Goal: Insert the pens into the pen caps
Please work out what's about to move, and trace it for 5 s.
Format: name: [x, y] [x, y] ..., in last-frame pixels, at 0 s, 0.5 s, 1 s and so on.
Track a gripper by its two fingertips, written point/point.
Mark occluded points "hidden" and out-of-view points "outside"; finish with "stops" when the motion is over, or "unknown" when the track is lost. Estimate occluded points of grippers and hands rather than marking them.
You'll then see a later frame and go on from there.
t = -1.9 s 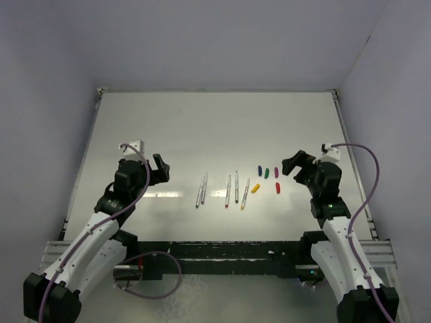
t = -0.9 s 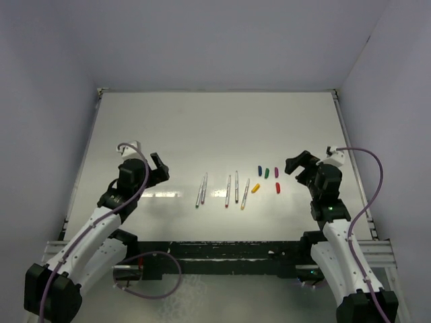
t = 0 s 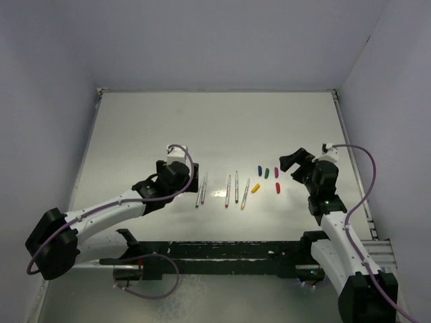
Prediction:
white pen with green end: [200, 192] [200, 192] [200, 192] [200, 192] hidden hidden [187, 190] [185, 189] [188, 190] [195, 191] [195, 191]
robot's left gripper: [174, 176]/[196, 179] [179, 187]/[201, 191] [180, 186]/[202, 190] [183, 187]/[201, 189] [183, 189]/[200, 192] [183, 191]/[198, 193] [181, 192]/[194, 192] [182, 190]/[191, 191] [189, 191]/[195, 192] [191, 195]/[198, 195] [191, 195]/[201, 196]

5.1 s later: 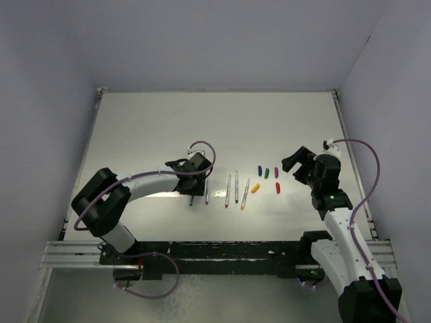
white pen with green end: [194, 190] [193, 190] [194, 190] [196, 189] [203, 189] [207, 190] [207, 190] stops
robot's left gripper: [191, 195]/[200, 196] [192, 197]/[194, 198] [193, 196]/[193, 196] [194, 192]/[194, 192] [204, 194]/[204, 194] [207, 192]/[207, 192] [207, 193]/[207, 193] [207, 194]/[207, 194] stops
robot's right gripper: [284, 160]/[301, 170] [284, 160]/[301, 170] [288, 162]/[304, 171] [287, 172]/[289, 172] [270, 170]/[276, 171] [266, 170]/[273, 171] [266, 170]/[273, 171] [265, 170]/[271, 171] [266, 170]/[270, 171] [264, 171]/[270, 171] [268, 172]/[268, 172]

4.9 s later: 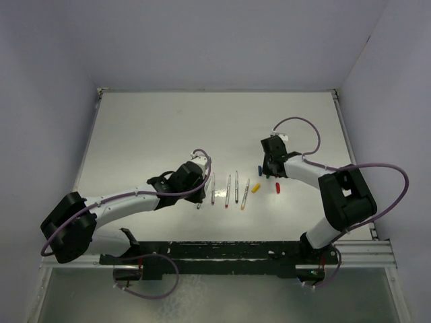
white pen with green end: [205, 193] [204, 191] [213, 184] [227, 178] stops
green pen cap: [268, 174] [268, 176] hidden [238, 144] [238, 143] [236, 145] [236, 146] [233, 149] stops
robot's left gripper: [204, 196]/[204, 196] [204, 194]/[204, 194] [214, 188]/[214, 188] [229, 181]/[229, 181] [231, 177]/[231, 177] [231, 177]/[231, 177] [231, 175]/[231, 175] [231, 176]/[231, 176] [230, 179]/[230, 179] stops
robot's right gripper: [267, 172]/[268, 172] [268, 173]/[268, 173] [255, 151]/[255, 151] [239, 142]/[239, 142] [239, 140]/[239, 140] [238, 141]/[238, 141] [237, 142]/[237, 142] [234, 145]/[234, 145] stops

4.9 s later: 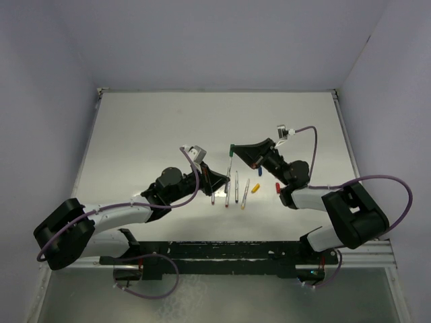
white pen with green end: [228, 175] [225, 175] [222, 177] [220, 173] [218, 170] [213, 167] [194, 168] [185, 164] [186, 159] [187, 157] hidden
green pen cap: [232, 150] [228, 155] [225, 159] [222, 157] [218, 155] [213, 152] [193, 153] hidden hidden hidden hidden
robot's left gripper: [229, 178]/[229, 178] [227, 177]/[227, 177] [222, 178]/[222, 178] [220, 176]/[220, 176] [219, 170]/[219, 170] [215, 167]/[215, 167] [191, 172]/[191, 172] [183, 165]/[183, 165] [187, 159]/[190, 158] [180, 159]/[189, 158] [201, 170]/[210, 171]
robot's right gripper: [232, 147]/[232, 147] [229, 150]/[229, 150] [225, 157]/[225, 157] [221, 157]/[221, 157] [217, 153]/[217, 153] [217, 146]/[219, 145] [233, 139]/[251, 135] [240, 146]/[259, 145] [242, 152]/[260, 151] [242, 152]/[261, 152] [258, 153]/[276, 156]

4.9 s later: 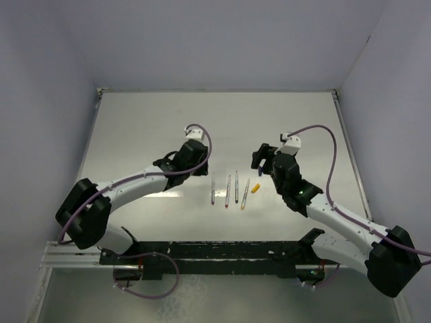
purple pen cap: hidden [276, 172] [276, 172] [276, 172] [276, 172] [276, 172] [276, 172] [276, 172] [275, 171] [271, 165] [266, 153]
robot's left gripper: [198, 165]/[207, 165] [206, 188]/[216, 190] [206, 190]/[216, 192] [208, 191]/[215, 193] [210, 195]/[210, 195] [208, 197]/[208, 197] [211, 192]/[211, 192] [214, 193]/[214, 193] [215, 193]/[215, 193] [214, 193]/[214, 193] [218, 192]/[218, 192]
robot's right gripper: [255, 153]/[273, 155] [269, 159]/[285, 165] [269, 160]/[286, 166] [268, 161]/[284, 166] [270, 161]/[286, 167] [273, 165]/[286, 169] [274, 166]/[285, 169] [273, 170]/[282, 172] [273, 169]/[277, 170] [272, 167]/[272, 167] [266, 149]/[266, 149]

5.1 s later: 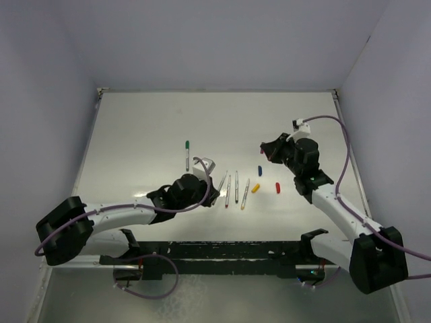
white pen with purple end: [220, 188] [232, 182] [238, 176] [238, 174] [238, 173] [238, 172] [234, 169] [229, 167] [222, 164] [215, 152] [208, 141]
purple pen cap: [262, 148] [249, 145] [245, 146] [245, 146] [244, 147] [243, 149] [240, 150] [231, 149] [225, 148] [217, 136] [210, 125]
robot's left gripper: [219, 193]/[219, 193] [230, 187]/[230, 187] [236, 183]/[236, 183] [237, 180]/[237, 180] [236, 178]/[236, 178] [237, 178]/[237, 178] [234, 173]/[234, 173] [230, 170]/[230, 170] [222, 167]/[222, 167] [213, 164]/[213, 164] [208, 146]/[208, 146]
robot's right gripper: [263, 145]/[263, 145] [250, 142]/[250, 142] [246, 143]/[246, 143] [246, 143]/[246, 143] [245, 144]/[245, 144] [243, 145]/[243, 145] [241, 147]/[241, 147] [231, 149]/[231, 149] [224, 148]/[224, 148] [217, 147]/[217, 147] [216, 157]/[222, 155]

